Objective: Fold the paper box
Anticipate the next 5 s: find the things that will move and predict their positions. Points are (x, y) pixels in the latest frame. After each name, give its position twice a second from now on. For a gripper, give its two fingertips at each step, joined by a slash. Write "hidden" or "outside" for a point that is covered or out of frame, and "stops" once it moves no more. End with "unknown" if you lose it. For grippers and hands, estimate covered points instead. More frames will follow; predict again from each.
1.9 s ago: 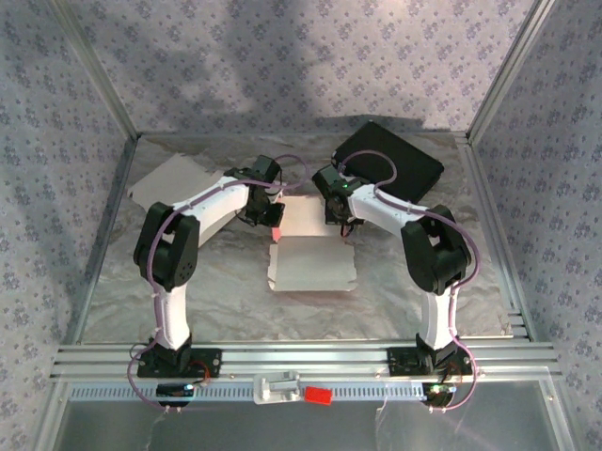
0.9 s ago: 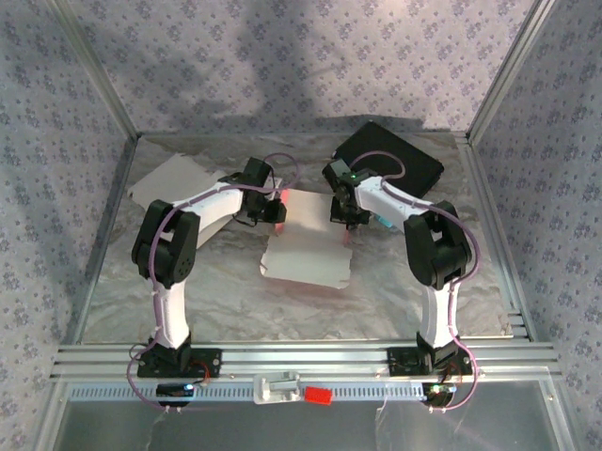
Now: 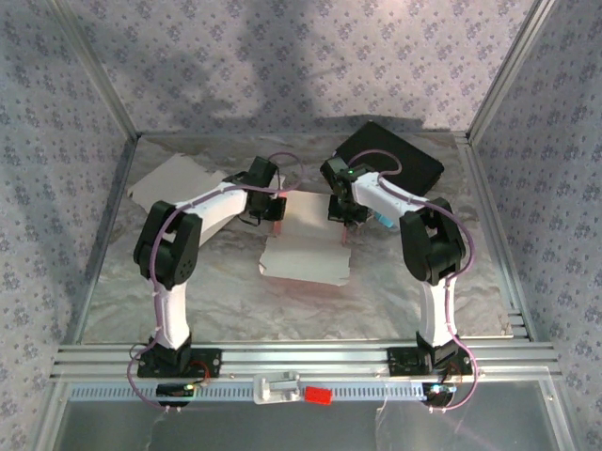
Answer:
pink paper box: (309, 238) (304, 239) (302, 239) (301, 238) (300, 237) (300, 236) (299, 236) (299, 236) (294, 234) (289, 231) (282, 233)
robot's left gripper: (279, 215)/(280, 215) (273, 218)/(273, 218) (269, 216)/(275, 217) (273, 215)/(274, 215) (267, 214)/(276, 215) (273, 205)/(280, 206) (273, 210)/(273, 210) (272, 210)/(272, 210) (270, 189)/(285, 189) (197, 172)/(208, 167) (231, 243)/(235, 239)
robot's right gripper: (347, 220)/(347, 221) (343, 223)/(343, 223) (342, 224)/(342, 224) (341, 224)/(342, 224) (340, 224)/(340, 225) (340, 224)/(340, 224) (340, 224)/(340, 224) (339, 225)/(339, 225) (336, 231)/(336, 231) (322, 260)/(322, 260) (311, 265)/(311, 267)

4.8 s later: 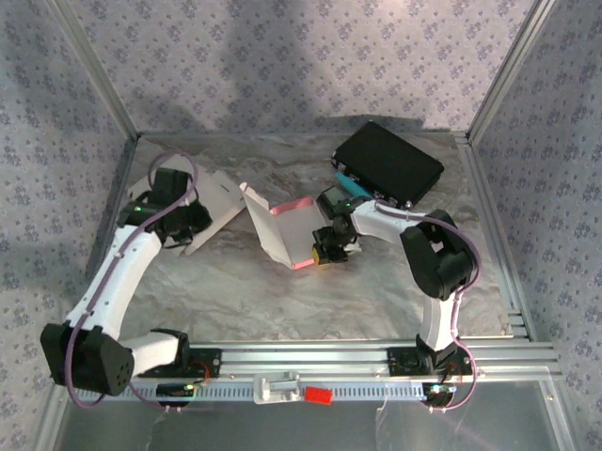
pink paper box: (286, 229) (286, 229) (294, 227) (299, 229) (303, 231) (310, 233) (313, 234) (316, 235) (317, 232) (317, 228) (317, 224)
robot's left gripper: (201, 224)/(206, 221) (245, 227)/(249, 223) (260, 210)/(264, 206) (266, 208)/(271, 205) (268, 207)/(273, 204) (248, 199)/(259, 194) (239, 213)/(250, 211) (250, 224)/(261, 226) (262, 217)/(273, 222) (265, 204)/(276, 209) (272, 203)/(279, 206)
robot's right gripper: (317, 261)/(317, 261) (304, 250)/(309, 263) (270, 194)/(285, 202) (268, 206)/(281, 211) (272, 205)/(275, 206) (288, 201)/(288, 201) (301, 195)/(301, 195) (310, 196)/(310, 198) (321, 184)/(325, 193) (363, 174)/(375, 178) (352, 191)/(362, 191)

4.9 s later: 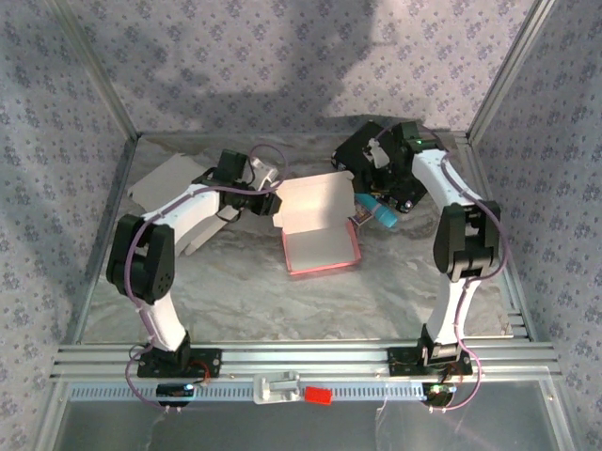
pink paper box: (317, 225) (316, 224) (313, 223) (301, 217) (284, 197) (288, 200) (287, 205) (287, 211) (290, 214) (295, 218) (295, 227)
robot's left gripper: (271, 202)/(280, 205) (275, 199)/(278, 200) (277, 200)/(277, 200) (265, 192)/(266, 192) (253, 170)/(253, 170) (254, 176)/(254, 176) (254, 185)/(254, 185) (254, 194)/(255, 194) (261, 198)/(261, 198) (264, 203)/(265, 203) (268, 207)/(268, 207)
robot's right gripper: (353, 190)/(363, 191) (347, 189)/(354, 188) (349, 191)/(349, 191) (335, 183)/(335, 183) (321, 171)/(321, 171) (319, 171)/(320, 171) (320, 183)/(321, 183) (320, 194)/(321, 194) (311, 207)/(330, 213) (355, 163)/(368, 181) (330, 198)/(343, 214)

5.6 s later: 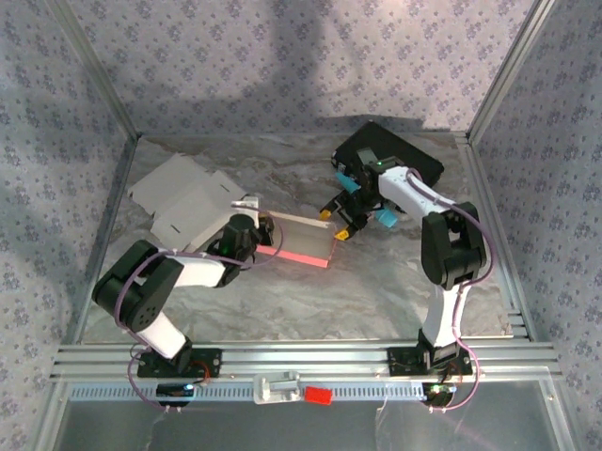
robot's left gripper: (266, 217)/(269, 217) (260, 234)/(266, 233) (245, 232)/(257, 227) (216, 190)/(229, 180) (243, 200)/(255, 193) (258, 213)/(267, 209) (262, 221)/(269, 217) (267, 231)/(271, 229) (268, 237)/(273, 234) (266, 242)/(273, 239) (260, 242)/(271, 238)
robot's right gripper: (323, 222)/(335, 235) (319, 233)/(330, 244) (320, 233)/(330, 243) (317, 230)/(327, 238) (319, 231)/(329, 238) (323, 231)/(334, 237) (326, 230)/(337, 236) (329, 229)/(338, 234) (333, 236)/(346, 242) (332, 247)/(346, 252) (331, 246)/(342, 251)

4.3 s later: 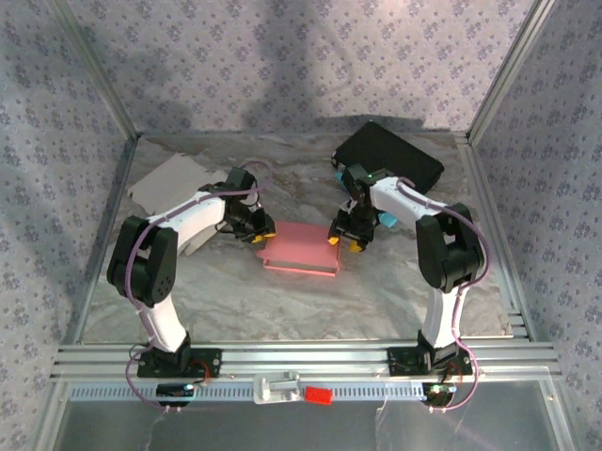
pink paper box: (302, 248) (298, 248) (299, 248) (298, 250) (298, 250) (299, 250) (303, 249) (300, 246) (294, 241) (290, 236) (289, 233)
robot's left gripper: (266, 238)/(273, 235) (263, 246)/(273, 242) (261, 241)/(270, 237) (263, 250)/(270, 248) (265, 250)/(270, 248) (266, 250)/(269, 249) (269, 250)/(270, 250) (264, 250)/(264, 250) (259, 249)/(259, 249) (252, 249)/(257, 246) (247, 234)/(257, 233)
robot's right gripper: (334, 243)/(349, 249) (331, 245)/(342, 250) (331, 246)/(341, 251) (329, 247)/(338, 252) (329, 247)/(335, 251) (329, 246)/(336, 250) (329, 234)/(345, 243) (325, 235)/(342, 244) (316, 235)/(331, 245) (305, 223)/(315, 233) (308, 221)/(314, 228)

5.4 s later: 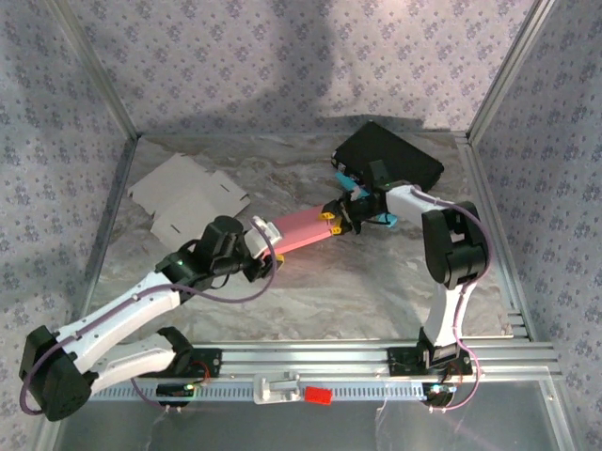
pink paper box: (296, 232) (301, 235) (306, 238) (312, 241) (308, 249) (303, 254) (303, 254) (303, 253) (302, 254) (300, 258) (298, 262)
robot's left gripper: (269, 242)/(280, 256) (273, 244)/(280, 264) (284, 244)/(288, 255) (289, 243)/(292, 251) (280, 259)/(282, 266) (283, 257)/(286, 262) (283, 255)/(287, 262) (281, 253)/(286, 262) (281, 256)/(284, 261) (276, 260)/(278, 265) (275, 263)/(277, 268)
robot's right gripper: (319, 220)/(323, 228) (329, 228)/(333, 237) (332, 226)/(337, 235) (335, 225)/(343, 243) (368, 205)/(380, 222) (337, 237)/(351, 249) (330, 238)/(341, 247) (329, 237)/(339, 245) (349, 206)/(363, 209) (345, 228)/(356, 224) (335, 234)/(343, 229)

